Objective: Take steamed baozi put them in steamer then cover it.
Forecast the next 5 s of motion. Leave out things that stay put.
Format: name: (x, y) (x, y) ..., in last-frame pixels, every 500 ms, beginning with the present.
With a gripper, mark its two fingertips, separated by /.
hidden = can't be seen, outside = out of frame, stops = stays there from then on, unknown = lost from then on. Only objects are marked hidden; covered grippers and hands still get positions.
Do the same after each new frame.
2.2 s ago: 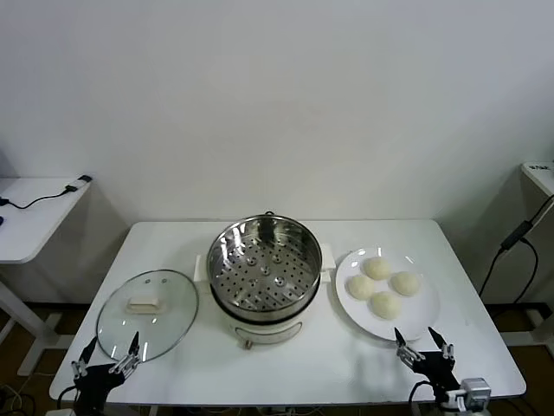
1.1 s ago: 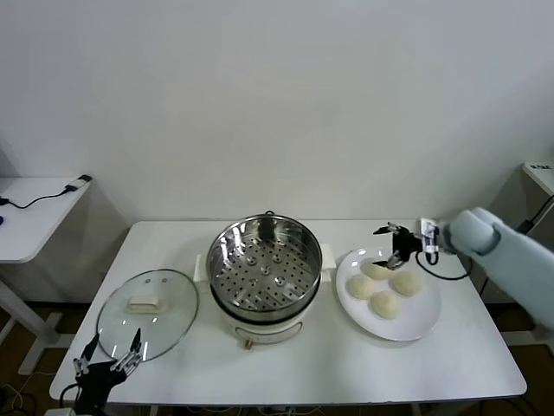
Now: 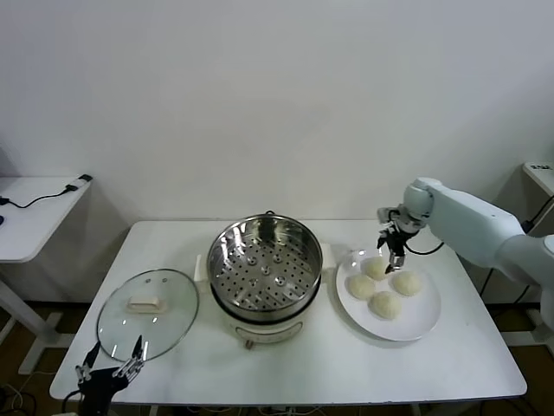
white baozi: (377, 268) (376, 265) (375, 261) (341, 240) (294, 216) (282, 229) (270, 242) (265, 247) stops
robot's left gripper: (103, 340)/(142, 334) (104, 341)/(143, 335) (103, 341)/(142, 336) (107, 337)/(146, 333) (108, 333)/(147, 329) (107, 336)/(146, 332) (106, 334)/(145, 330) (106, 331)/(146, 327) (109, 327)/(149, 324) (106, 330)/(146, 326) (104, 334)/(145, 329)
robot's right gripper: (381, 251)/(386, 276) (379, 257)/(383, 279) (378, 252)/(382, 273) (339, 196)/(353, 218) (266, 229)/(297, 240) (260, 239)/(289, 245) (250, 241)/(280, 248) (286, 207)/(317, 223) (370, 236)/(385, 265) (375, 262)/(382, 291) (366, 272)/(369, 299)

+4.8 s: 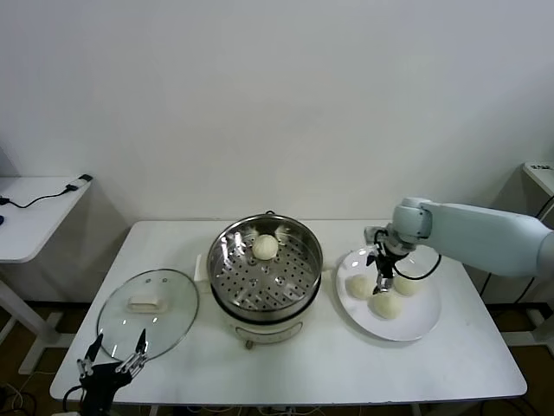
white baozi: (360, 287) (358, 286) (361, 278) (314, 266) (266, 254) (241, 261) (238, 268) stops
robot's right gripper: (369, 269)/(373, 297) (363, 273)/(365, 297) (365, 260)/(367, 283) (321, 212)/(321, 238) (259, 233)/(259, 261) (243, 253)/(244, 280) (239, 250)/(240, 281) (311, 227)/(317, 258) (392, 261)/(400, 292) (395, 286)/(401, 315) (387, 291)/(391, 315)

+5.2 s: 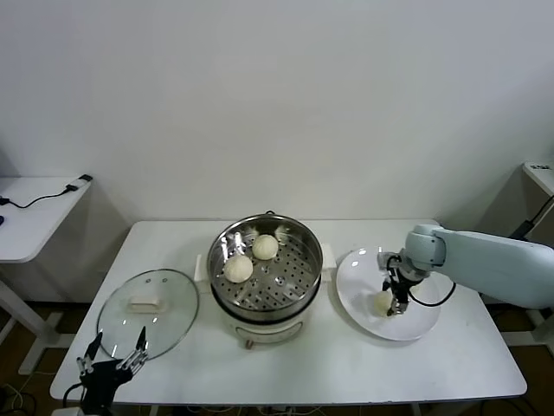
white baozi: (386, 303) (365, 269) (298, 240) (272, 282) (267, 295) stops
white baozi: (405, 283) (405, 283) (405, 283) (405, 283) (405, 283) (405, 283) (405, 283) (405, 283) (404, 282) (390, 264) (358, 220)
robot's right gripper: (386, 291)/(390, 314) (362, 232)/(372, 255) (271, 244)/(299, 257) (258, 285)/(287, 286) (246, 288)/(282, 289) (311, 226)/(342, 243) (403, 233)/(419, 260) (413, 260)/(423, 287) (407, 269)/(413, 292) (405, 260)/(410, 281) (354, 209)/(360, 233)

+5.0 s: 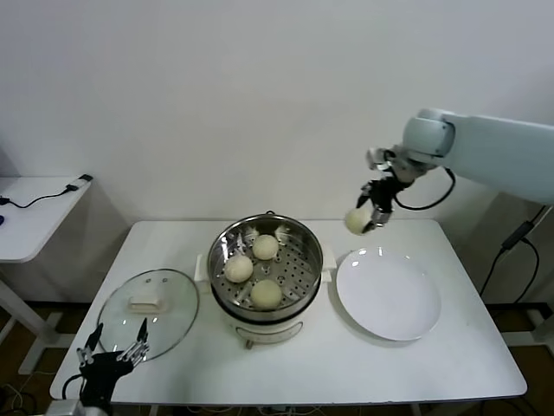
white baozi: (358, 220) (298, 240) (293, 258) (293, 264) stops
robot's left gripper: (105, 323)/(146, 318) (105, 322)/(146, 317) (103, 322)/(144, 316) (103, 322)/(144, 316) (100, 314)/(142, 310) (90, 303)/(132, 299) (85, 298)/(129, 296) (60, 293)/(106, 298) (105, 296)/(128, 312) (131, 295)/(143, 313) (135, 283)/(143, 299)
robot's right gripper: (354, 209)/(360, 233) (300, 230)/(305, 257) (297, 248)/(300, 273) (294, 241)/(298, 271) (284, 171)/(277, 202) (350, 146)/(326, 167) (405, 190)/(376, 202) (420, 290)/(390, 295) (426, 303)/(395, 304) (431, 302)/(399, 302) (432, 306)/(400, 305)

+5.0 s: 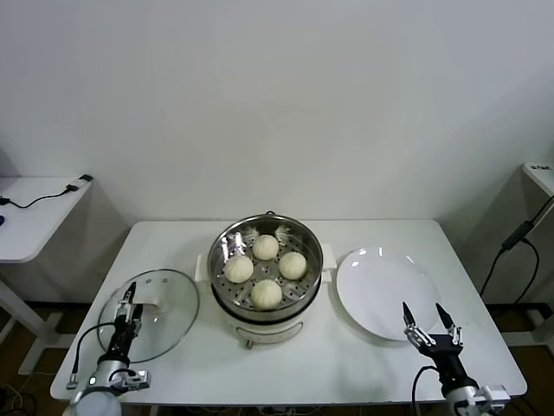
glass lid with white handle: (147, 315) (144, 312) (125, 296) (144, 272) (197, 255) (247, 252) (266, 256) (263, 260) stops
robot's left gripper: (135, 283)/(143, 299) (137, 285)/(140, 291) (119, 277)/(120, 279) (106, 238)/(108, 240) (184, 228)/(185, 230) (234, 221)/(235, 223) (253, 230)/(254, 232) (251, 233)/(252, 235) (250, 234)/(250, 237) (256, 229)/(263, 246) (226, 233)/(253, 256)
robot's right gripper: (432, 306)/(400, 305) (432, 308)/(399, 307) (431, 309)/(398, 308) (433, 312)/(399, 311) (435, 317)/(401, 316) (438, 321)/(404, 319) (444, 326)/(409, 324) (445, 331)/(411, 328) (443, 332)/(408, 330) (441, 328)/(407, 326) (437, 319)/(402, 319)

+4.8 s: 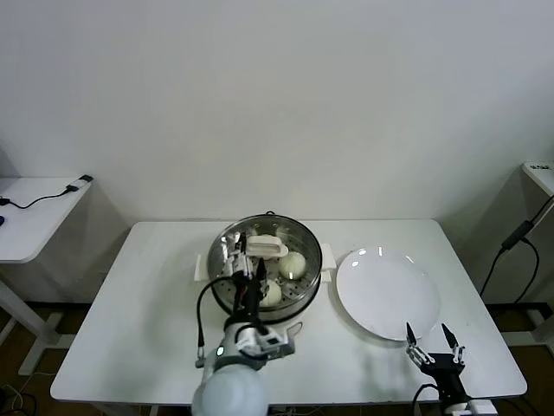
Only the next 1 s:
robot's left gripper: (244, 233)/(261, 257) (163, 240)/(201, 253) (128, 280)/(166, 282)
robot's right gripper: (438, 326)/(404, 326) (435, 315)/(401, 315) (436, 315)/(402, 314)

